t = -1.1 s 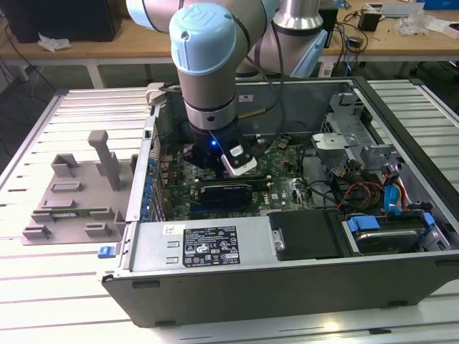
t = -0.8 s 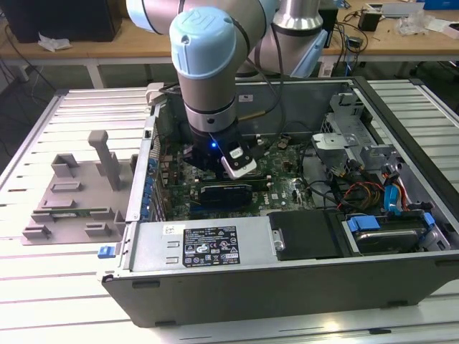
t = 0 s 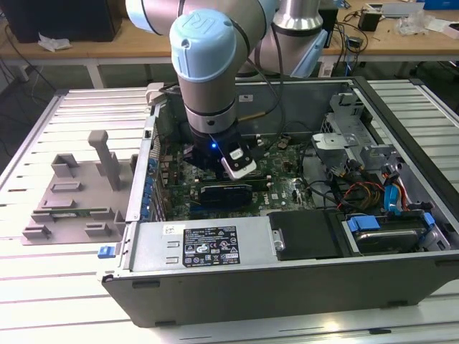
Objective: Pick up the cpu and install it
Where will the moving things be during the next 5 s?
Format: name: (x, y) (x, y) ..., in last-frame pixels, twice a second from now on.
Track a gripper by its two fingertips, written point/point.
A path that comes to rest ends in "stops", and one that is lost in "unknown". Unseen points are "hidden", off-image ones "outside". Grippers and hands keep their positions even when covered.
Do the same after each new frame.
gripper: (220, 174)/(220, 174) (221, 174)/(220, 174) (220, 173)/(220, 173) (219, 173)/(219, 173) (218, 173)/(218, 173) (218, 173)/(218, 173) (217, 173)/(216, 173) (216, 172)/(216, 172) (216, 165)/(216, 165) (216, 160)/(216, 160) (219, 162)/(219, 162)

